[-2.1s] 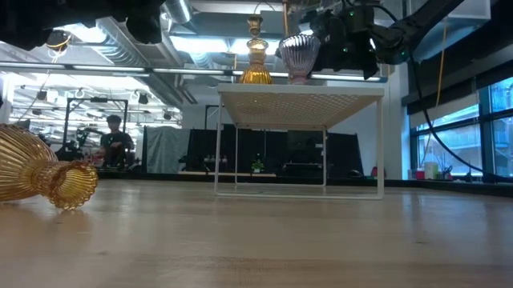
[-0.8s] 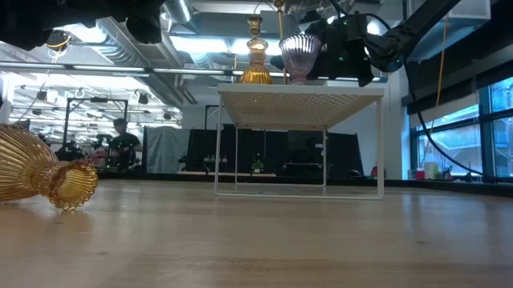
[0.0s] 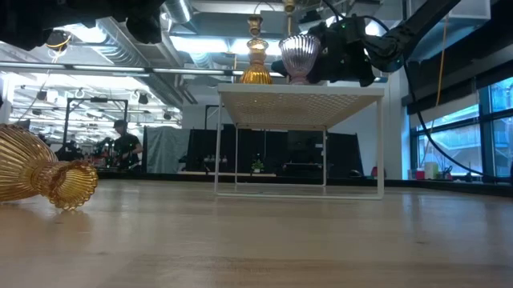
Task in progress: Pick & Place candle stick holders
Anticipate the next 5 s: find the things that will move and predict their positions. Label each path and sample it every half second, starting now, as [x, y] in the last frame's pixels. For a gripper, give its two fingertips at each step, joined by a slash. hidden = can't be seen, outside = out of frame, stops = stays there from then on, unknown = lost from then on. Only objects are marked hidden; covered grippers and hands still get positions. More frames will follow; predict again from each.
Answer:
robot's right gripper: [273, 66]/[272, 67] [273, 66]/[272, 67] [274, 65]/[270, 70] [275, 59]/[270, 69] [284, 55]/[280, 65] [295, 52]/[291, 61] [322, 46]/[319, 57] [347, 29]/[338, 46] outside/[362, 15] outside outside

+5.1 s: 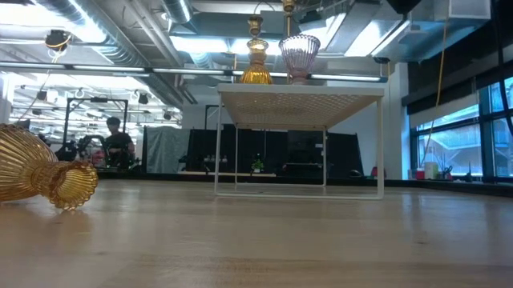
amber ribbed goblet candle holder: [34, 166] [36, 167] [38, 167] [40, 167] [41, 167] [47, 168] [31, 167] [26, 166] [42, 168] [47, 168] [28, 167]
robot's left gripper: outside outside outside outside [24, 154]/[24, 154] [40, 159]/[40, 159] [52, 19]/[52, 19] outside [12, 82]/outside [37, 115]/[28, 76] [25, 150]/[21, 121]

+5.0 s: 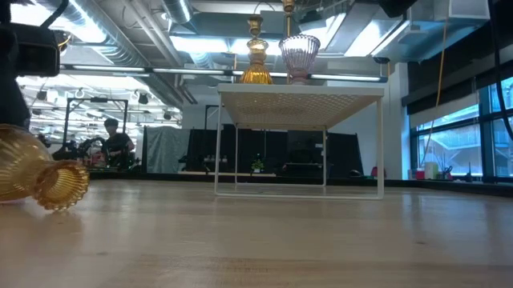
amber ribbed goblet candle holder: [28, 167] [22, 166] [54, 168] [88, 141] [104, 46] hidden hidden hidden hidden hidden hidden
robot's left gripper: [25, 150]/[21, 121] outside [46, 186]/[39, 175] [81, 147]/[77, 144] outside outside outside outside outside outside outside

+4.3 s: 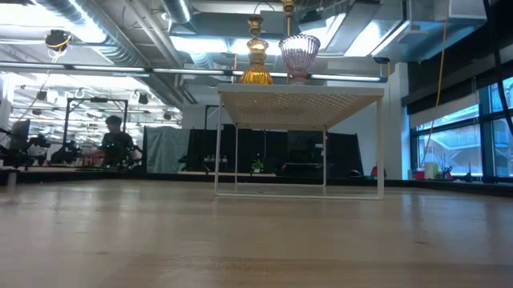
robot's left gripper: outside outside outside outside outside outside outside [103, 13]/[99, 12] outside outside outside
robot's right gripper: outside outside outside outside outside outside outside outside outside outside/[373, 13] outside

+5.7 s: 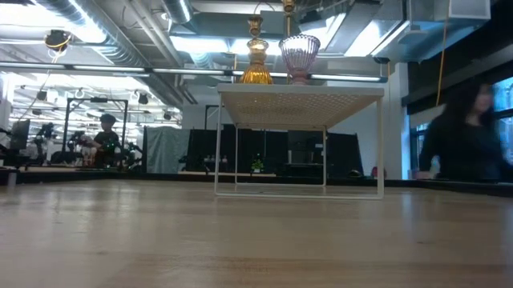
amber ribbed goblet candle holder: hidden hidden hidden hidden hidden hidden hidden hidden [222, 11] [142, 61] [121, 105]
robot's left gripper: outside outside outside outside outside outside outside outside outside [123, 62]/[121, 61] [99, 117]/[96, 117]

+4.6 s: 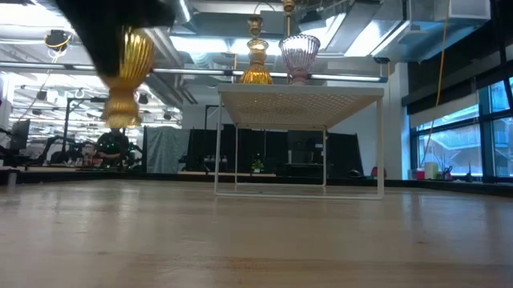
amber ribbed goblet candle holder: [122, 74] [120, 113] [115, 124] [110, 136] [108, 143] [108, 144] [104, 145] [100, 145] stops
robot's left gripper: [110, 76]/[108, 76] [107, 116]/[104, 116] [94, 136]/[91, 137] [95, 147]/[91, 148] [94, 149]/[90, 150] [95, 149]/[90, 150] [89, 150]/[81, 151] [91, 150]/[77, 152] [96, 146]/[62, 152] [109, 108]/[75, 109] [125, 6]/outside

